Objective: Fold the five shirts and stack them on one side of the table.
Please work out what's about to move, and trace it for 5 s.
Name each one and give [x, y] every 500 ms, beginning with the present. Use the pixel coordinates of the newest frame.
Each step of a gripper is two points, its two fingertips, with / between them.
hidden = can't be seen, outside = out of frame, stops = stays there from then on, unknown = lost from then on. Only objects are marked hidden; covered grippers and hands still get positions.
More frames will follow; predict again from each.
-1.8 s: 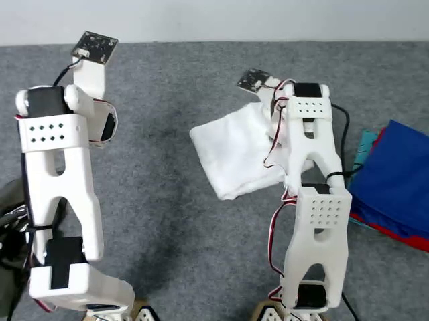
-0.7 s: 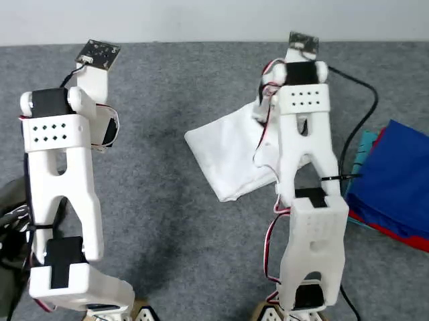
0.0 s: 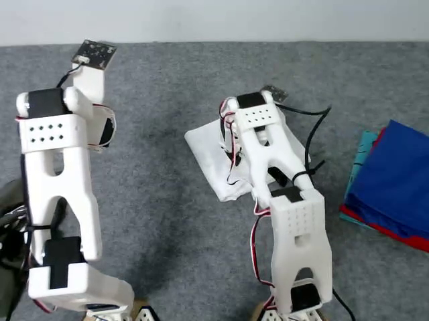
folded white shirt: [248, 148] [263, 146] [278, 145] [336, 143] [386, 145] [396, 168] [400, 177] [401, 177] [402, 177] [408, 177] [406, 178]
left gripper: [85, 148]/[95, 150] [81, 148]/[91, 150] [78, 149]/[87, 151] stops
right gripper: [236, 162]/[261, 155] [261, 151]/[278, 146] [287, 139]/[295, 137] [350, 133]/[358, 133] [404, 134]/[411, 136] [422, 160]/[424, 163] [415, 169]/[427, 175] [416, 171]/[428, 179] [428, 169]/[428, 176] [428, 179]/[428, 186] [428, 188]/[428, 196]

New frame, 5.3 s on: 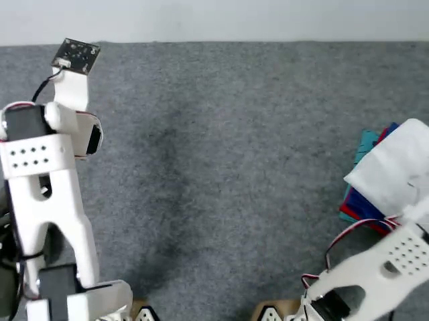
dark green printed T-shirt: [10, 241] [10, 241] [10, 241] [10, 241] [10, 241] [10, 241] [10, 241] [10, 241] [10, 241] [10, 240] [26, 208]
left gripper: [71, 154]/[80, 156] [46, 177]/[55, 179] [46, 204]/[55, 205] [47, 222]/[56, 222] [50, 226]/[60, 226] [47, 229]/[60, 230] [39, 231]/[57, 233] [32, 234]/[54, 237] [22, 223]/[45, 226] [27, 213]/[36, 214] [49, 173]/[55, 175]
right gripper: [428, 194]/[428, 202] [406, 167]/[421, 173] [393, 170]/[408, 175] [377, 184]/[391, 188] [359, 216]/[368, 220] [349, 228]/[357, 231] [345, 227]/[353, 230] [340, 227]/[349, 229] stops

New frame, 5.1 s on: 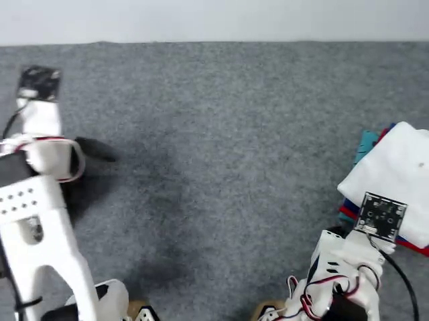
dark green printed T-shirt: [30, 201] [117, 179] [129, 180] [142, 190] stops
left gripper: [54, 164]/[60, 165] [156, 152]/[162, 156] [170, 154]/[177, 158] [145, 156]/[169, 165] [69, 169]/[97, 174] [55, 165]/[84, 167] [55, 159]/[80, 168] [60, 160]/[85, 175] [66, 164]/[84, 174] [68, 161]/[79, 167] [69, 157]/[75, 160]

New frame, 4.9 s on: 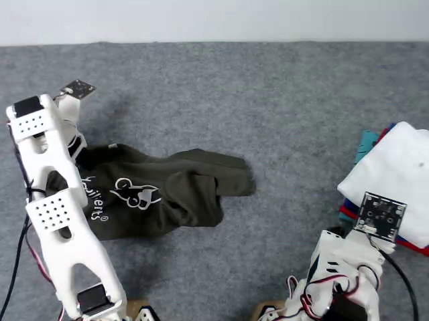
dark green printed T-shirt: [143, 191] [142, 190] [127, 179] [121, 180] [130, 193] [131, 194] [131, 194] [131, 194] [131, 192] [143, 173] [175, 141]
left gripper: [70, 158]/[75, 161] [67, 152]/[72, 155] [36, 118]/[42, 121] [23, 122]/[29, 125] [41, 183]/[47, 185] [48, 198]/[54, 200] [50, 201]/[56, 202] [51, 201]/[57, 203] [51, 201]/[57, 203] [52, 177]/[58, 179] [50, 94]/[58, 95]
right gripper: [340, 227]/[349, 229] [340, 227]/[349, 229] [340, 227]/[349, 229] [332, 224]/[341, 226] [314, 215]/[323, 215] [252, 157]/[267, 152] [191, 151]/[208, 141] [181, 160]/[192, 153] [178, 150]/[184, 146] [199, 102]/[205, 97] [245, 31]/[253, 27]

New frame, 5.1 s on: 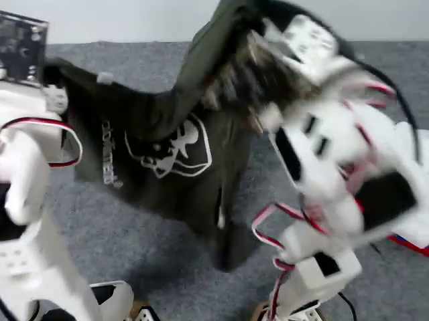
dark green printed T-shirt: [182, 134] [238, 110] [258, 154] [228, 184] [226, 176] [224, 169] [223, 169] [223, 170] [222, 170] [221, 170] [222, 181]
left gripper: [50, 75]/[58, 76] [7, 64]/[16, 63] [0, 124]/[1, 122] [5, 159]/[16, 158] [33, 135]/[48, 138] [60, 112]/[81, 119] [83, 100]/[105, 110] [134, 115]/[153, 125] [139, 135]/[153, 140] [139, 140]/[145, 143] [131, 166]/[138, 170]
right gripper: [255, 17]/[263, 12] [395, 30]/[412, 30] [428, 114]/[428, 114] [419, 94]/[428, 94] [361, 79]/[369, 77] [303, 64]/[309, 60] [282, 70]/[288, 65] [280, 78]/[286, 73] [281, 80]/[287, 75] [284, 75]/[289, 70] [285, 96]/[291, 91]

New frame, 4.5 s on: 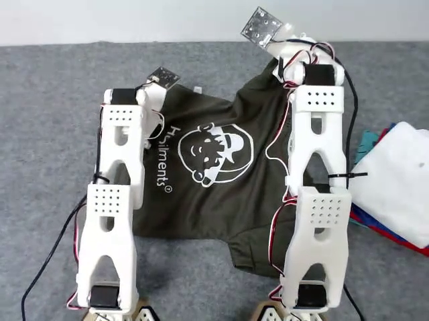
dark green printed T-shirt: [221, 170] [222, 181] [222, 187] [222, 187] [222, 187] [221, 185] [221, 179] [221, 166] [221, 152] [223, 165] [223, 173]
left gripper: [139, 140]/[145, 143] [131, 166]/[138, 170] [121, 169]/[136, 175] [117, 146]/[139, 151] [118, 137]/[137, 139] [121, 136]/[131, 138] [119, 127]/[125, 129] [112, 104]/[118, 107] [105, 82]/[111, 84] [108, 112]/[114, 115] [106, 119]/[112, 123]
right gripper: [284, 75]/[289, 70] [285, 96]/[291, 91] [283, 109]/[288, 104] [278, 108]/[283, 103] [276, 106]/[282, 102] [277, 105]/[282, 100] [279, 96]/[284, 91] [283, 75]/[289, 70] [288, 54]/[294, 49] [291, 80]/[297, 76] [294, 97]/[300, 92]

